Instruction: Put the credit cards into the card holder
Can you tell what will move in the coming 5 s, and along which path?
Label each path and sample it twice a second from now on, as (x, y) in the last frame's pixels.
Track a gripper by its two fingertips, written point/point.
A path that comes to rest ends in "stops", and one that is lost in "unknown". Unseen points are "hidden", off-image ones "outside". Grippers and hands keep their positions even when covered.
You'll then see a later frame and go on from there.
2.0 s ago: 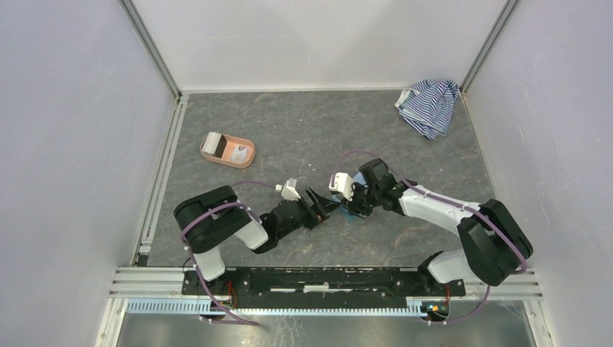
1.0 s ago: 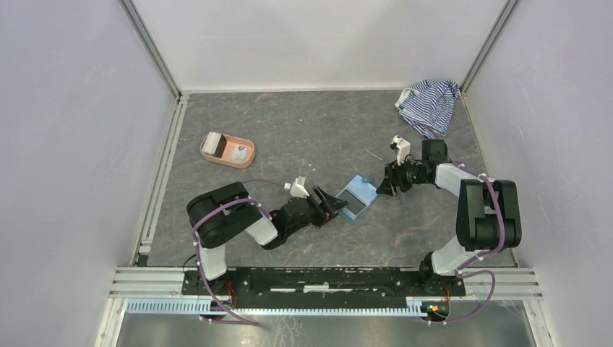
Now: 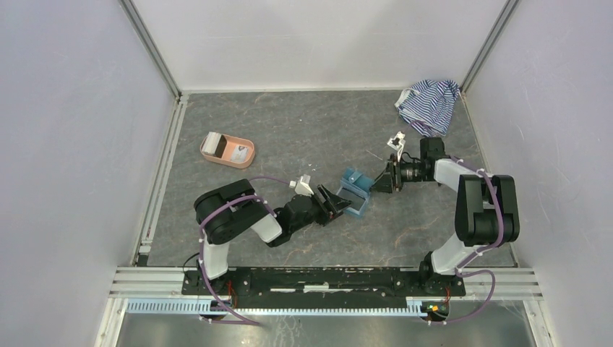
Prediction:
blue card holder: (355, 193) (354, 193) (353, 186) (352, 177) (351, 167) (347, 149) (344, 133) (343, 132) (348, 134) (349, 139) (347, 147)
robot's left gripper: (343, 212)/(352, 203) (343, 211)/(351, 203) (332, 213)/(340, 204) (328, 214)/(336, 207) (333, 203)/(342, 204) (348, 182)/(353, 187) (346, 164)/(351, 171) (346, 155)/(349, 168) (340, 149)/(343, 159) (341, 149)/(342, 149) (338, 154)/(338, 154)
robot's right gripper: (368, 189)/(370, 185) (363, 191)/(366, 185) (361, 183)/(361, 183) (362, 178)/(362, 178) (364, 162)/(364, 162) (363, 143)/(363, 143) (363, 127)/(363, 127) (363, 130)/(363, 130) (366, 133)/(366, 133) (366, 137)/(366, 137) (363, 158)/(366, 152)

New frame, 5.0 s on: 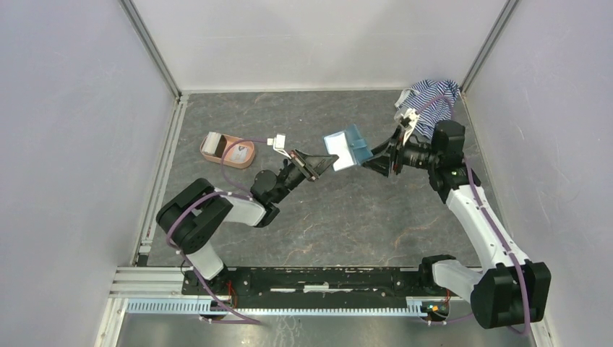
blue card holder: (347, 148) (337, 181) (330, 200) stops
robot's left gripper: (337, 156)/(338, 156) (315, 183)/(318, 182) (315, 195)/(318, 196) (315, 195)/(318, 196) (314, 196)/(318, 197) (314, 197)/(319, 198) (314, 197)/(319, 199) (315, 199)/(322, 201) (318, 200)/(325, 202) stops
robot's right gripper: (362, 162)/(367, 154) (362, 193)/(369, 176) (360, 199)/(368, 183) (343, 195)/(352, 179) (335, 199)/(347, 182) (342, 195)/(351, 183) (347, 196)/(354, 187) (349, 198)/(355, 193) (351, 202)/(358, 197) (340, 199)/(351, 188) (350, 194)/(358, 187)

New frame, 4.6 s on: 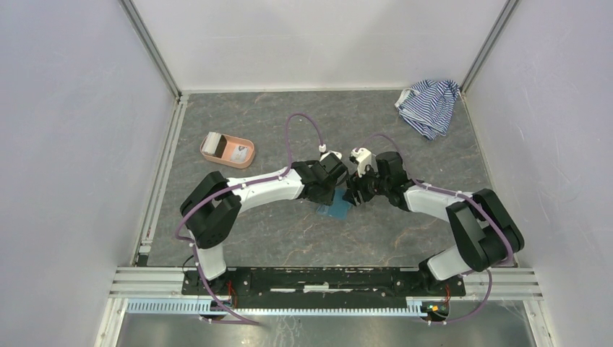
robot's left gripper: (321, 200)/(328, 202) (322, 199)/(329, 201) (322, 200)/(329, 201) (322, 200)/(329, 202) (322, 200)/(329, 202) (327, 200)/(335, 202) (339, 201)/(352, 204) (340, 200)/(355, 203) (327, 192)/(331, 193) (330, 200)/(337, 201) (331, 200)/(338, 201)
robot's right gripper: (343, 197)/(353, 187) (351, 192)/(360, 185) (359, 200)/(366, 195) (359, 207)/(366, 203) (362, 206)/(362, 206) (363, 205)/(363, 205) (363, 205)/(363, 205) (364, 203)/(364, 203) (364, 201)/(364, 201) (357, 200)/(357, 200) (351, 198)/(351, 198)

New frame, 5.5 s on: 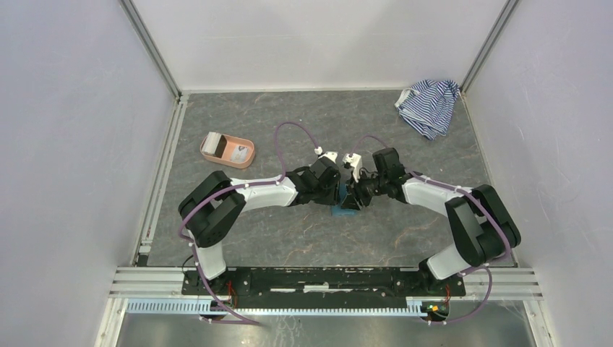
robot's right gripper: (341, 206)/(344, 199) (352, 190)/(353, 187) (354, 189)/(357, 184) (352, 194)/(358, 188) (351, 194)/(356, 189) (354, 190)/(354, 190) (352, 190)/(352, 190) (349, 194)/(349, 194) stops

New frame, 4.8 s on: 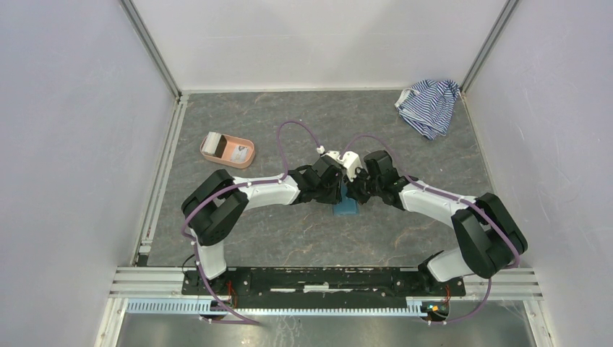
robot's left gripper: (334, 199)/(340, 200) (334, 199)/(340, 200) (334, 199)/(340, 200) (334, 199)/(340, 200) (334, 199)/(340, 200) (334, 199)/(340, 200) (334, 199)/(340, 200) (334, 199)/(341, 199) (315, 169)/(336, 172) (281, 145)/(300, 148) (269, 147)/(287, 153)
robot's right gripper: (347, 194)/(347, 194) (346, 196)/(346, 195) (345, 196)/(346, 195) (345, 196)/(346, 196) (346, 196)/(346, 196) (346, 197)/(346, 197) (344, 204)/(346, 200) (351, 206)/(353, 198) (376, 181)/(390, 157) (404, 143)/(430, 125) (404, 136)/(432, 118)

